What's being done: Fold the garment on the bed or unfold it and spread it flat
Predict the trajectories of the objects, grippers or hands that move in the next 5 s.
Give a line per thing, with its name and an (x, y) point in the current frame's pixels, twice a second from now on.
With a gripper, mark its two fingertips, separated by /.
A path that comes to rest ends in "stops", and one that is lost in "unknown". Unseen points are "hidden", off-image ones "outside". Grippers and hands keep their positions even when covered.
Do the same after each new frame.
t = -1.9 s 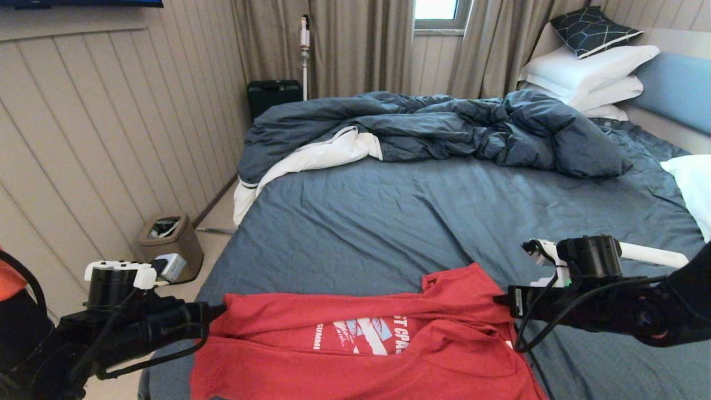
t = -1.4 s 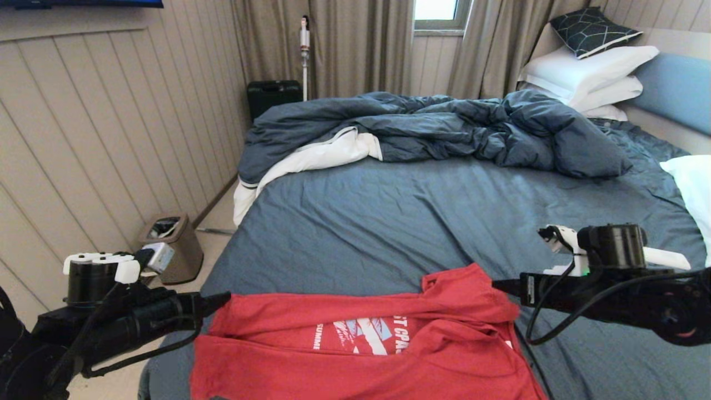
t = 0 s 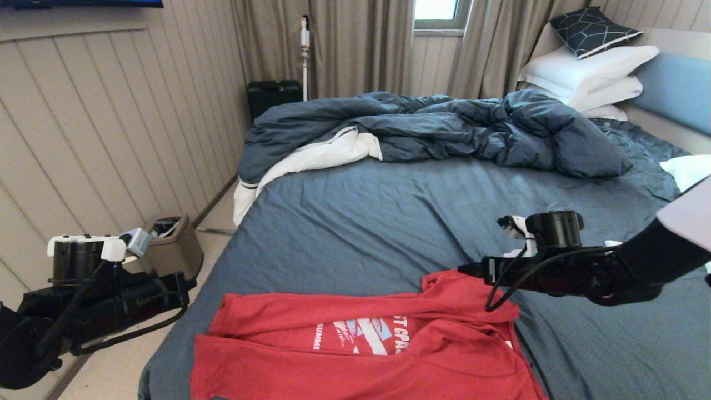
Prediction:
robot's left gripper: (192, 287)/(193, 287) (192, 288)/(193, 288) (193, 290)/(194, 290) (193, 292)/(194, 292) (193, 293)/(194, 292) (193, 294)/(194, 294) (193, 296)/(194, 296) (192, 294)/(193, 294) (182, 308)/(183, 307) (180, 317)/(181, 316) (185, 321)/(186, 321)
robot's right gripper: (461, 268)/(500, 270) (453, 271)/(492, 273) (463, 272)/(480, 273) (477, 272)/(478, 273) (497, 298)/(498, 298) (509, 334)/(510, 334) (501, 343)/(521, 339) (497, 317)/(533, 310) (484, 282)/(526, 284) (473, 284)/(504, 284) (464, 297)/(466, 297)

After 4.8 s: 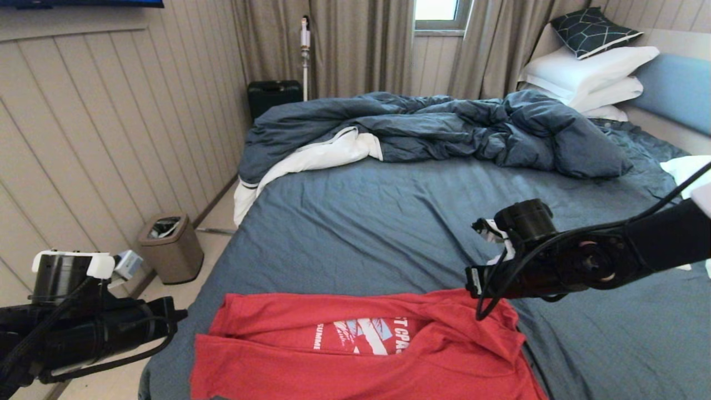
robot's left gripper: (183, 318)/(184, 318) (186, 324)/(187, 324) (194, 331)/(195, 330) stops
robot's right gripper: (471, 288)/(473, 287) (465, 310)/(467, 309) (473, 334)/(474, 334) (482, 345)/(484, 345) (454, 296)/(456, 296) (442, 301)/(444, 300) (446, 326)/(447, 326) (459, 355)/(460, 355) (466, 319)/(468, 318) (457, 306)/(458, 306) (467, 333)/(468, 333)

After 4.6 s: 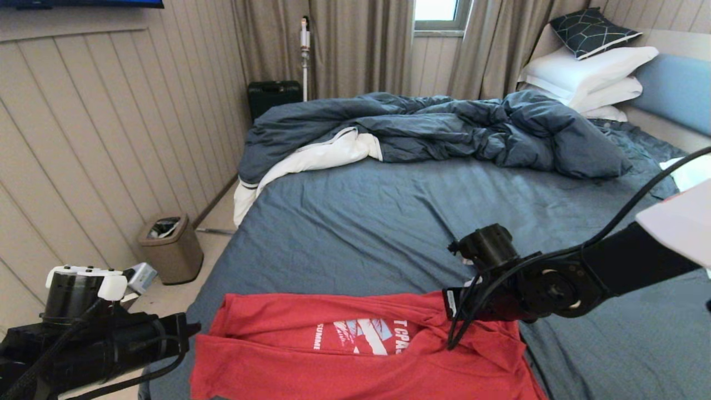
robot's left gripper: (196, 331)/(197, 331) (197, 332)/(198, 331) (196, 331)/(198, 331) (192, 323)/(193, 322) (185, 317)/(186, 317) (188, 320)/(189, 320) (190, 324)/(191, 323) stops
robot's right gripper: (456, 307)/(457, 307) (472, 343)/(474, 343) (476, 362)/(478, 362) (490, 326)/(491, 326) (500, 323)/(525, 324) (489, 332)/(530, 332) (485, 346)/(532, 345) (476, 351)/(524, 350) (461, 347)/(509, 346) (472, 348)/(493, 347) (499, 329)/(502, 329)

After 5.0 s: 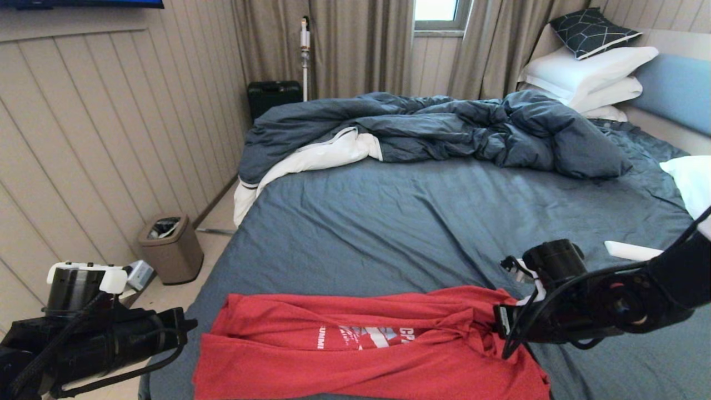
red T-shirt: (371, 347) (402, 338) (448, 334) (480, 329) (463, 330) (427, 335) (411, 338) (406, 340) stops
robot's right gripper: (499, 329)/(502, 329) (530, 305)/(533, 305) (572, 304)/(575, 305) (607, 287)/(610, 288) (552, 269)/(555, 269) (455, 273)/(458, 272) (411, 286)/(413, 285) (400, 293)/(403, 291) (381, 305)/(392, 298) (369, 305)/(401, 286) (420, 302)/(422, 301)

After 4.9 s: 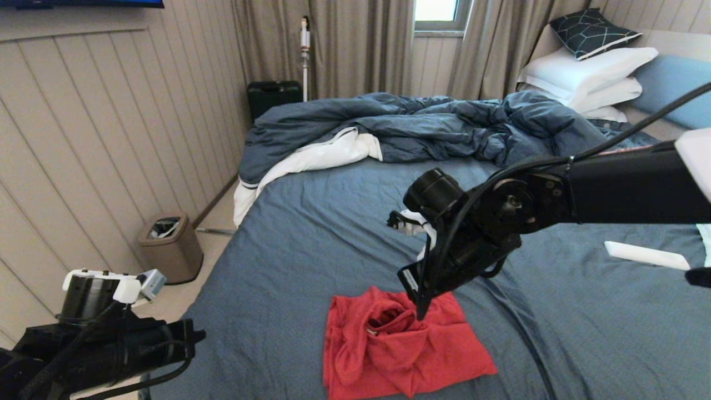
robot's right gripper: (413, 296)/(420, 293) (418, 313)/(420, 312) (409, 316)/(410, 315) (403, 365)/(404, 364) (391, 389)/(392, 388) (388, 363)/(390, 361) (405, 328)/(407, 327) (377, 310)/(378, 309) (336, 311)/(338, 310) (343, 299)/(345, 298) (391, 292)/(392, 291)

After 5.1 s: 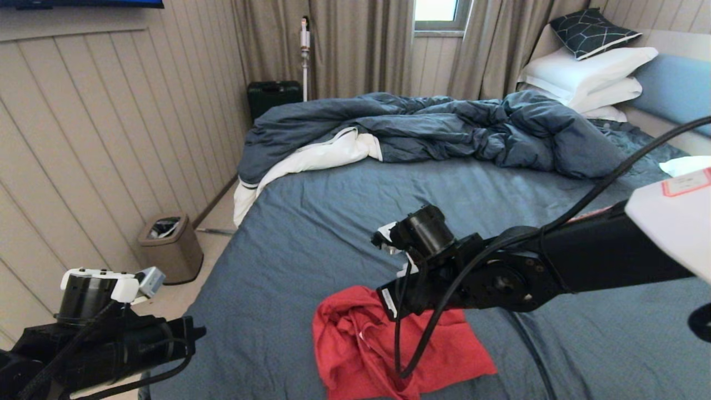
robot's left gripper: (201, 335)/(202, 335) (201, 335)/(202, 335) (202, 336)/(203, 335) (202, 335)/(203, 335) (187, 313)/(188, 313) (90, 328)/(92, 328) outside outside outside outside outside
robot's right gripper: (392, 293)/(394, 292) (381, 303)/(383, 302) (349, 303)/(351, 302) (342, 297)/(343, 296) (418, 262)/(420, 261) (638, 262)/(640, 262) outside outside outside outside outside

